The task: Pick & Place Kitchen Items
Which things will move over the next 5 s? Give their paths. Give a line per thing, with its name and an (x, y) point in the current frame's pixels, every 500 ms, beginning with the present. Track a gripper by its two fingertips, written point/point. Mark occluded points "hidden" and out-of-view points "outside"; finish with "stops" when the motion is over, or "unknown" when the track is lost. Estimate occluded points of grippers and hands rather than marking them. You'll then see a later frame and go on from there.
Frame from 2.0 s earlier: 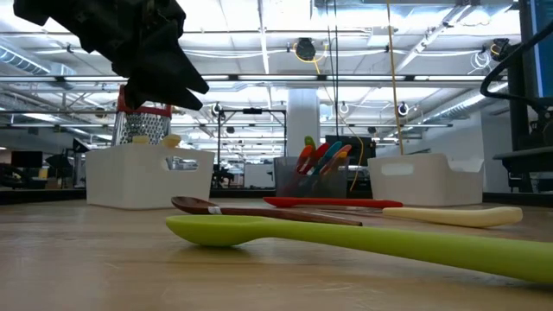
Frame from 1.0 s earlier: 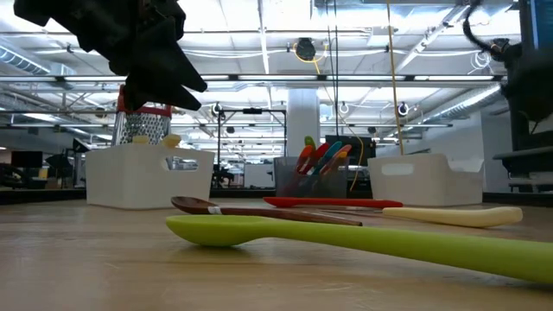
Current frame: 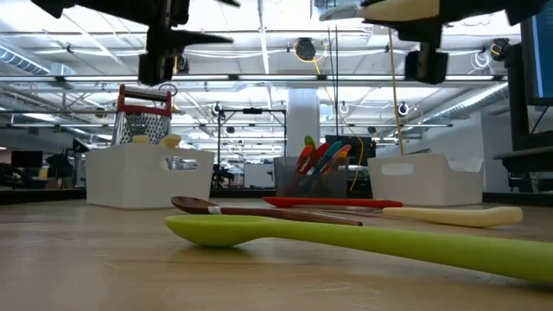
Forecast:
cream-handled knife: (385, 10) hidden (353, 3) hidden (340, 1) (324, 4) (323, 5) (323, 19) (290, 40) (240, 61) (186, 81)
robot's left gripper: (233, 38)/(238, 6) (260, 15)/outside outside (329, 8)/outside (330, 14)/outside (334, 21)/outside (339, 14)/(341, 3) (335, 31)/(338, 21) (307, 64)/(312, 55) (211, 81)/(219, 76) (160, 98)/(170, 96)
robot's right gripper: (359, 8)/(359, 14) outside outside outside outside/(327, 1) (315, 2)/(314, 7) (313, 8)/(312, 13) (313, 17)/(312, 31) (321, 4)/(318, 18) (326, 5)/(323, 20) (335, 3)/(330, 18)

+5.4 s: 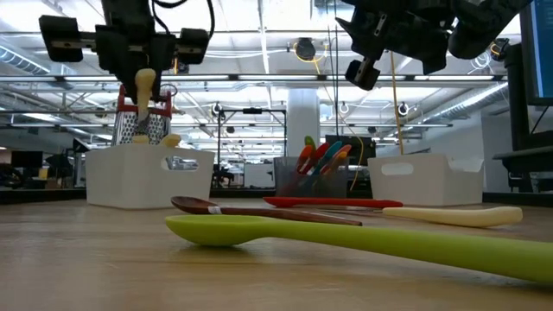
cream-handled knife: (143, 98) (139, 111) (142, 124) (150, 152) stops
robot's left gripper: (144, 102)/(155, 101) (135, 113)/(146, 113) (135, 124)/(145, 124) (135, 133)/(160, 131) (155, 128)/(179, 123) (161, 99)/(186, 87) (197, 60)/(216, 39) (189, 24)/(198, 1) (162, 32)/(164, 8) (139, 61)/(135, 36) (135, 65)/(130, 40)
robot's right gripper: (342, 2)/(337, 16) (345, 2)/(340, 16) (345, 2)/(339, 17) (345, 2)/(339, 17) (345, 2)/(340, 17) (345, 4)/(340, 18) outside outside outside (371, 53)/(370, 69) (418, 135)/(418, 155)

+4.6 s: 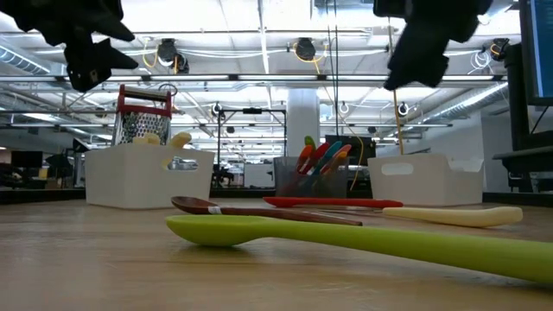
cream-handled knife: (429, 215) (429, 215) (427, 215) (423, 216) (423, 216) (422, 213) (400, 191) (335, 116) (282, 59) (270, 38) (270, 43)
robot's left gripper: (138, 63)/(133, 38) (135, 65)/(130, 40) (134, 67)/(129, 43) (134, 68)/(129, 44) (138, 70)/(134, 47) (140, 65)/(137, 42) (150, 42)/(145, 16) (164, 40)/(164, 16) (184, 48)/(188, 24) (213, 42)/(217, 15) (234, 41)/(237, 15)
robot's right gripper: (383, 66)/(382, 84) (422, 150)/(423, 168) (413, 184)/(422, 197) (417, 234)/(428, 239) (453, 259)/(459, 255) (454, 252)/(457, 251) (383, 180)/(387, 183) (308, 102)/(311, 109) (273, 51)/(274, 58) (268, 30)/(267, 37) (270, 39)/(270, 45)

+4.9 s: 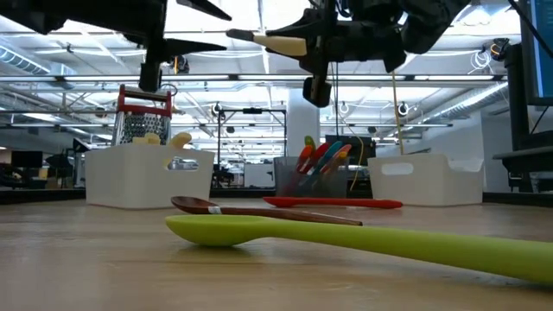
cream-handled knife: (270, 42) (270, 45) (269, 47) (268, 50) (265, 53) (262, 56) (254, 64) (216, 72) (158, 79) (143, 89) (155, 99)
robot's left gripper: (227, 44)/(231, 17) (258, 38)/(263, 13) (260, 51)/(265, 27) (269, 57)/(274, 34) (272, 63)/(277, 40) (274, 65)/(276, 57) (274, 73)/(274, 72) (233, 81)/(233, 81) (166, 99)/(166, 98) (151, 122)/(152, 122) (162, 135)/(164, 134)
robot's right gripper: (270, 37)/(270, 43) (271, 42)/(270, 48) (270, 42)/(270, 48) (270, 44)/(269, 50) (267, 48)/(267, 54) (264, 55)/(265, 61) (267, 49)/(267, 52) (285, 57)/(285, 60) (288, 53)/(288, 55) (295, 44)/(294, 45) (302, 34)/(302, 36)

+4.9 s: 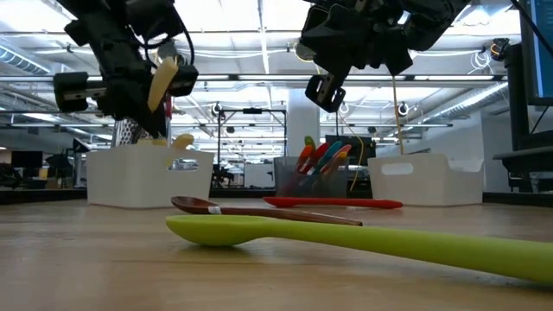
cream-handled knife: (156, 155) (156, 155) (156, 156) (163, 156) stops
cream-handled knife: (155, 99) (157, 99) (148, 99) (152, 113) (155, 146) (156, 153) stops
robot's left gripper: (162, 135)/(162, 134) (165, 130)/(166, 130) (153, 131)/(158, 130) (156, 129)/(163, 127) (145, 133)/(170, 124) (173, 106)/(194, 90) (200, 49)/(212, 19) (199, 27)/outside (175, 14)/outside outside outside
robot's right gripper: (302, 35)/(301, 36) (305, 32)/(305, 34) (306, 32)/(305, 34) (305, 33)/(304, 34) (305, 33)/(304, 35) (313, 32)/(313, 34) (321, 44)/(320, 45) (310, 114)/(309, 115) (333, 157)/(330, 158) (344, 180)/(340, 178) (361, 187)/(354, 182)

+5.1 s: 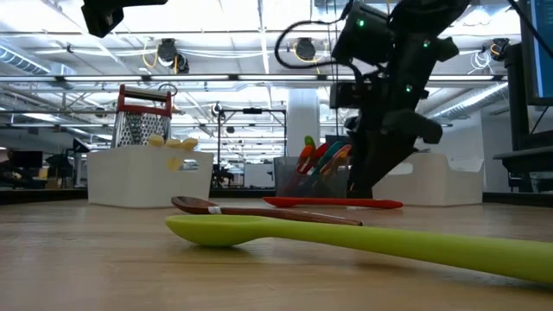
red silicone spoon: (331, 202) (331, 202) (331, 201) (332, 202) (348, 195) (385, 180) (379, 92) (385, 60) (394, 86) (402, 122) (408, 148)
robot's left gripper: outside outside outside outside outside outside outside (160, 32)/(157, 10) outside (140, 15)/outside (147, 25)/(137, 9)
robot's right gripper: (358, 182)/(350, 178) (348, 194)/(345, 188) (342, 195)/(343, 188) (349, 215)/(350, 210) (379, 222)/(378, 220) (404, 181)/(403, 182) (373, 88)/(374, 90) (376, 61)/(377, 62) (393, 89)/(394, 90) (404, 118)/(406, 119) (397, 146)/(400, 149)

